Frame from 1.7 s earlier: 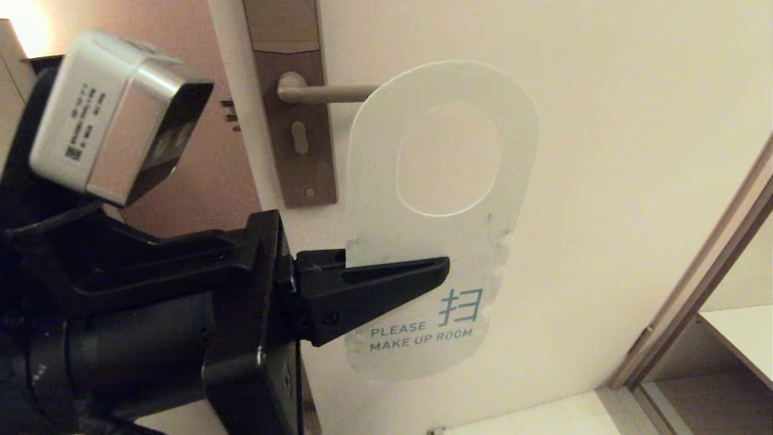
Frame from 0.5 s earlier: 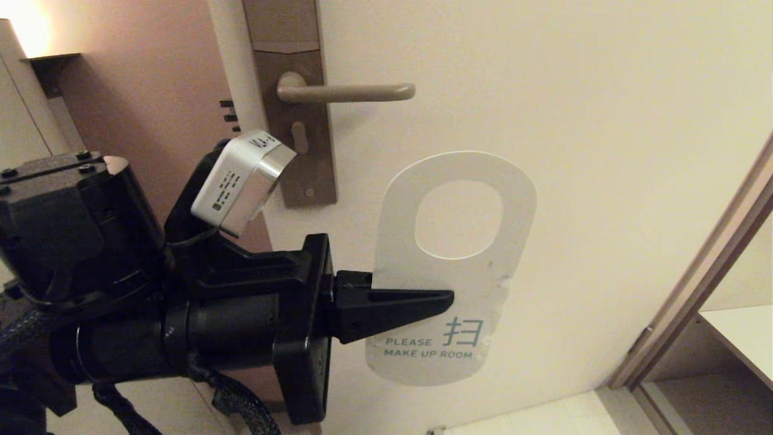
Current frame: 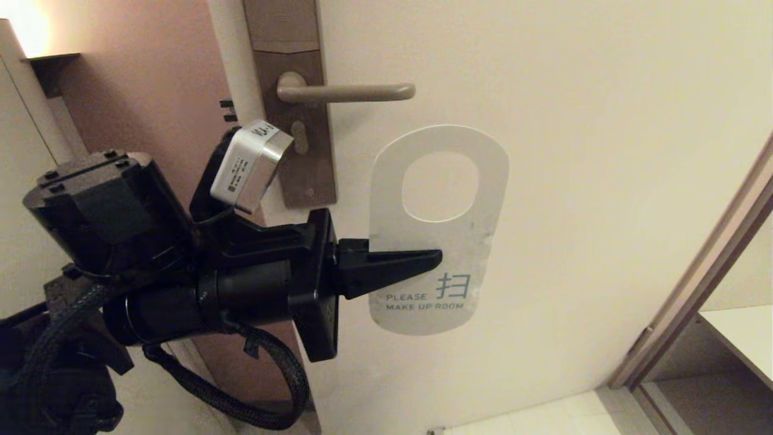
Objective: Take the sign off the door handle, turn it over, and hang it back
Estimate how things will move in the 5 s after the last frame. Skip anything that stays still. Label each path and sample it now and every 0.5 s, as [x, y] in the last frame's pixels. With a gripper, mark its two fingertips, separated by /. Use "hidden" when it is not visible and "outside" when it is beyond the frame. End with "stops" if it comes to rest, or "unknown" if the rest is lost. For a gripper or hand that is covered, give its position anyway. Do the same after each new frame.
door hanger sign: [436, 230] [437, 236] [444, 236] [450, 236] [459, 234] [473, 228] [487, 221] [491, 214] [491, 209] [496, 212] [498, 224]
robot's left gripper: [437, 258]/[439, 260] [439, 260]/[440, 263] [437, 259]/[438, 261] [448, 259]/[450, 261] [459, 257]/[460, 259] [471, 253]/[472, 254] [484, 241]/[485, 243] [490, 238]/[491, 240] [494, 229]/[496, 230] [499, 234]/[500, 236] [495, 243]/[496, 245]
robot's right gripper: outside outside [720, 318]/[721, 317] [648, 337]/[648, 335] [590, 382]/[573, 314] [549, 389]/[525, 289] [502, 364]/[484, 261] [464, 366]/[451, 258] [444, 372]/[434, 260] [445, 341]/[440, 248] [475, 349]/[465, 257]

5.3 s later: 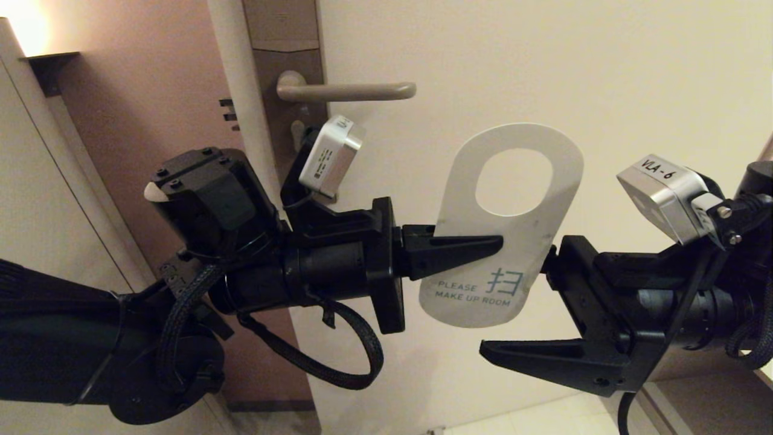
door hanger sign: [501, 225] [512, 228] [518, 227] [521, 226] [525, 232] [528, 240] [530, 249] [537, 253] [544, 248] [550, 243] [564, 240]
robot's left gripper: [498, 244]/[499, 246] [512, 250]/[514, 253] [513, 249]/[515, 251] [522, 238]/[523, 240] [526, 244]/[530, 249] [512, 228]/[547, 276] [470, 233]/[509, 302] [439, 234]/[474, 311] [425, 257]/[427, 261] [331, 259]/[332, 260] [191, 267]/[192, 268]
robot's right gripper: [479, 348]/[468, 254] [478, 354]/[466, 256] [474, 345]/[464, 265] [465, 300]/[465, 298] [463, 305]/[463, 302] [462, 306]/[462, 303] [469, 310]/[469, 308] [484, 313]/[484, 310] [493, 309]/[493, 306] [497, 298]/[497, 296] [515, 290]/[515, 288]

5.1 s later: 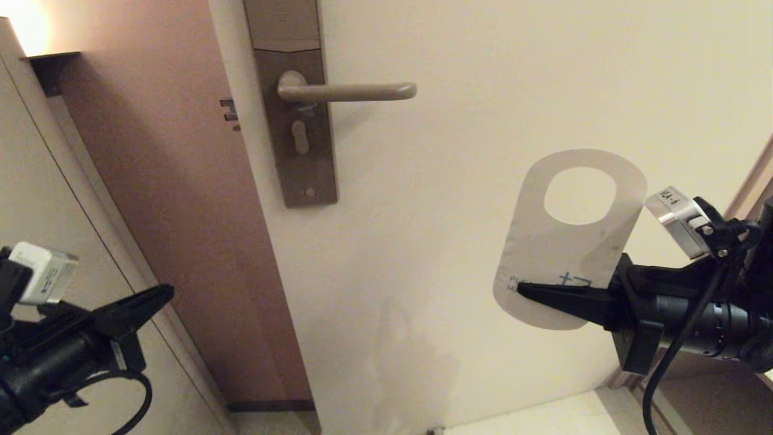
door hanger sign: [569, 239] [578, 235] [591, 230] [597, 237] [601, 246] [605, 245] [609, 243] [620, 229] [632, 213] [641, 210] [640, 212]
robot's left gripper: [169, 292]/[170, 293] [122, 353]/[124, 354] outside outside outside outside outside stops
robot's right gripper: [520, 285]/[520, 284] [528, 281]/[528, 279] [539, 273]/[539, 271] [547, 278]/[548, 276] [551, 286]/[551, 285] [551, 288]/[551, 286] [556, 283]/[556, 281] [563, 278]/[564, 276] [572, 255]/[572, 253] [587, 248]/[589, 247] [590, 241]/[591, 241]

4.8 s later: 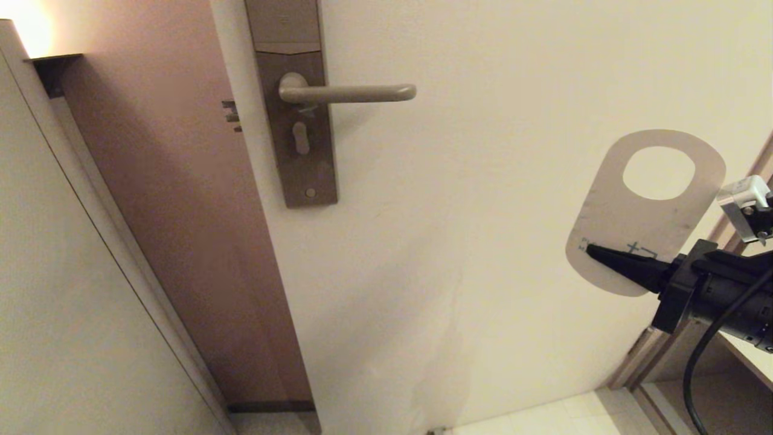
door hanger sign: [646, 213] [630, 209] [600, 196] [581, 178] [556, 161] [530, 144] [499, 135] [466, 130] [448, 131] [434, 132] [422, 130]
robot's right gripper: [589, 246]/[590, 245] [584, 246]/[585, 245] [558, 236]/[559, 235] [541, 222]/[542, 221] [526, 198]/[528, 197] [503, 186]/[506, 186] [470, 183]/[472, 182] [449, 173]/[451, 172] [430, 173]/[433, 173] [417, 167]/[419, 167] [407, 165]/[409, 165]

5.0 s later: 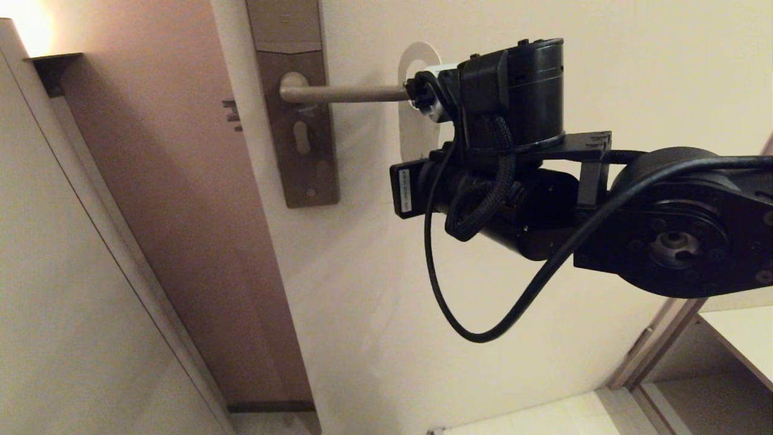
door hanger sign: [422, 130] [412, 133] [401, 135] [389, 138] [373, 144] [359, 149] [344, 153] stops
robot's right gripper: [407, 165]/[409, 165] [400, 167]/[402, 167] [388, 174]/[390, 174] [381, 178]/[384, 178] [365, 183]/[367, 183] [347, 188]/[349, 188] [328, 191]/[340, 189] [302, 195]/[362, 184] [304, 192]/[386, 177] [323, 197]/[415, 178] [339, 197]/[436, 177]

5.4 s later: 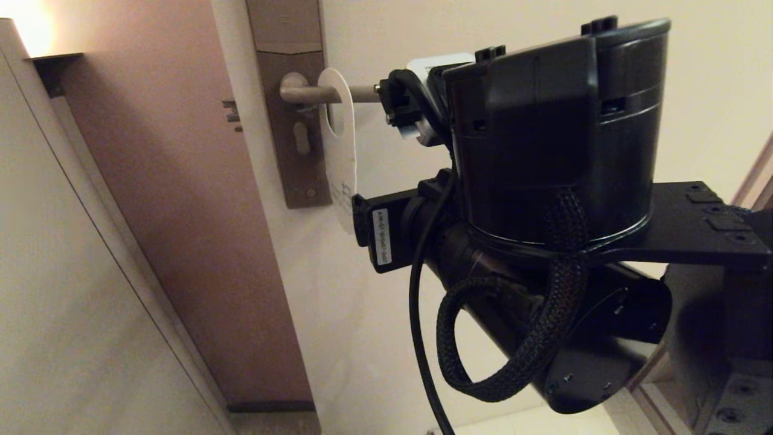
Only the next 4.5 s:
door hanger sign: [339, 153] [339, 153] [339, 153] [337, 153] hidden hidden hidden hidden [301, 155] [300, 155]
robot's right gripper: [351, 194]/[437, 177] [393, 184]/[396, 184] [374, 177]/[376, 176] [352, 176]/[354, 175] [334, 170]/[336, 170] [314, 161]/[316, 161] [296, 159]/[298, 159] [287, 160]/[288, 160] [277, 164]/[279, 164] [276, 175]/[278, 175]

